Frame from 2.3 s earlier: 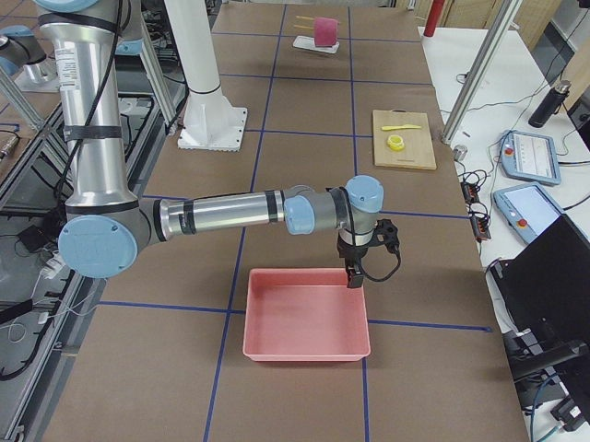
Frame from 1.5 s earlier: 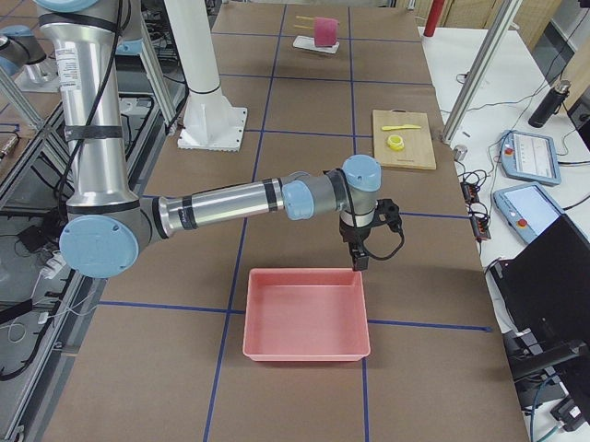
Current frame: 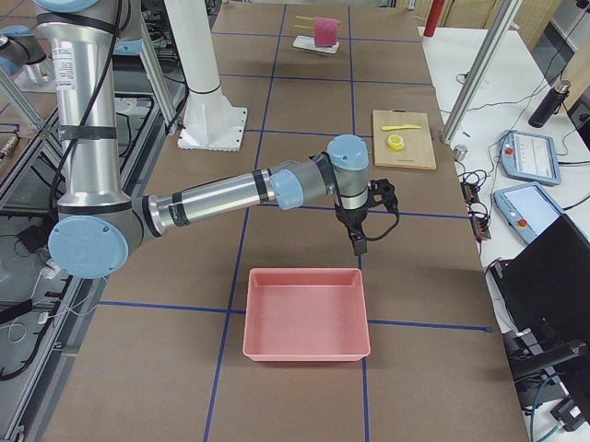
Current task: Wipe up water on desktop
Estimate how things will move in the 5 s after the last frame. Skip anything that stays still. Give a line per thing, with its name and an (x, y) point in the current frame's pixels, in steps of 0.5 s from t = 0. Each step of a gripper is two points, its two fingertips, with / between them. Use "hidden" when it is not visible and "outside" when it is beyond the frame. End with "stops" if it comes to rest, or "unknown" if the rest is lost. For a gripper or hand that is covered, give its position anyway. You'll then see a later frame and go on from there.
pink cloth: (325, 32) (325, 32) (325, 32) (326, 32) (326, 32) (326, 32) (335, 27) (346, 21) (357, 25) (361, 48) (359, 68)
robot's left gripper: outside/(332, 4) (329, 10)/(326, 15) (328, 16)/(325, 21) (327, 20)/(326, 21) (328, 21)/(327, 22) (328, 21)/(328, 21) (331, 17)/(331, 17) (348, 8)/(348, 8) (360, 9)/(360, 9) (365, 33)/(365, 33) (361, 60)/(362, 60)
robot's right gripper: (349, 227)/(358, 253) (347, 229)/(356, 255) (347, 230)/(356, 256) (347, 230)/(356, 256) (347, 230)/(356, 257) (347, 230)/(356, 256) (347, 230)/(356, 256) (350, 224)/(360, 249) (354, 198)/(368, 221) (356, 164)/(370, 184) (350, 129)/(364, 145)

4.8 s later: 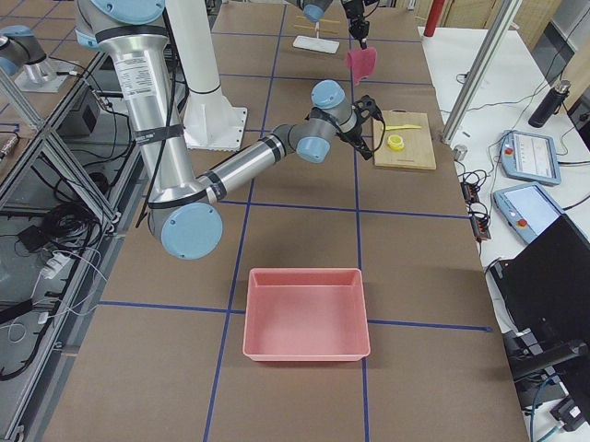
pink cloth: (361, 64) (355, 75) (349, 86) (344, 89) (340, 91) (336, 92) (339, 103) (345, 116) (351, 128) (356, 139) (351, 153)
robot's left gripper: (364, 49)/(364, 49) (357, 70)/(357, 69) (352, 73)/(352, 73) (342, 75)/(342, 75) (336, 76)/(336, 76) (335, 77)/(335, 76) (335, 77)/(339, 74) (349, 61)/(353, 61) (360, 37)/(358, 44) outside outside
robot's right gripper: (355, 142)/(369, 160) (340, 116)/(353, 129) (327, 108)/(340, 119) (325, 108)/(338, 118) (328, 110)/(338, 118) (334, 114)/(334, 114) (338, 113)/(338, 113) (350, 113)/(350, 113) (366, 122)/(367, 122) (372, 133)/(372, 134) (359, 156)/(360, 156)

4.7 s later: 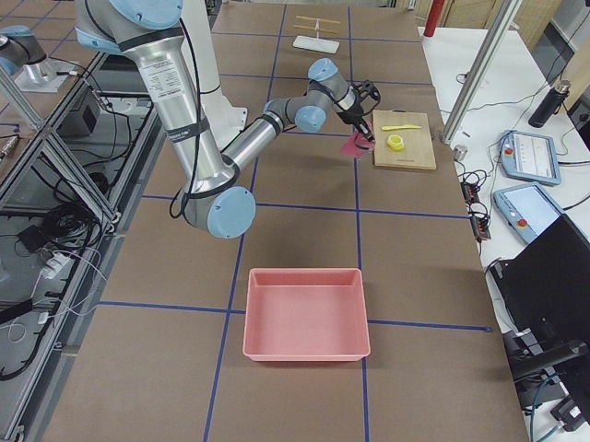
pink cloth: (358, 143) (348, 158) (336, 157) (323, 154) (316, 156) (317, 163) (317, 169) (317, 165) (318, 155) (318, 146) (314, 144)
robot's right gripper: (371, 139)/(371, 140) (350, 163)/(350, 163) (314, 175)/(314, 175) (303, 150)/(303, 150) (309, 119)/(309, 120) (305, 112)/(304, 113) (305, 146)/(305, 146) (308, 187)/(308, 187) (310, 176)/(310, 176) (306, 134)/(306, 135) (304, 111)/(304, 111)

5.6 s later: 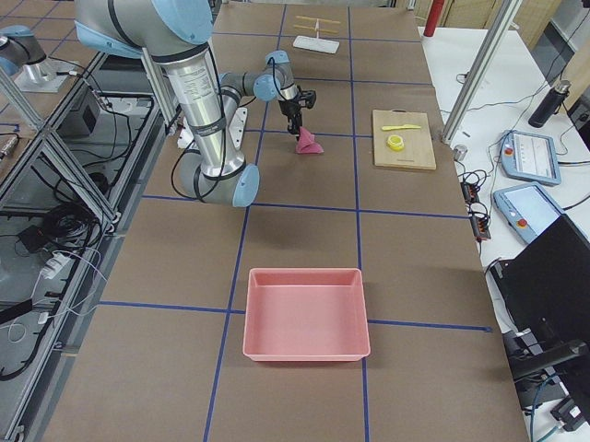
pink cloth: (308, 143) (310, 154) (313, 166) (319, 176) (339, 178) (333, 207) (310, 253) (287, 299) (282, 307) (279, 310) (276, 313)
robot's right gripper: (301, 138)/(300, 138) (298, 167)/(298, 167) (306, 164)/(306, 164) (325, 141)/(325, 141) (341, 152)/(341, 153) (329, 198)/(329, 199) (293, 257)/(293, 258) (272, 291)/(273, 292) (260, 291)/(264, 303) (274, 287)/(282, 314) (291, 299)/(300, 329)

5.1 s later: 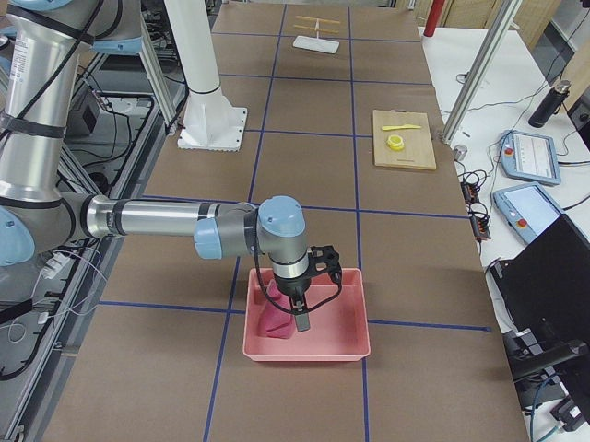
robot's right gripper: (295, 298)/(303, 329) (325, 286)/(328, 318) (325, 289)/(327, 322) (325, 288)/(327, 321) (326, 284)/(328, 317) stops

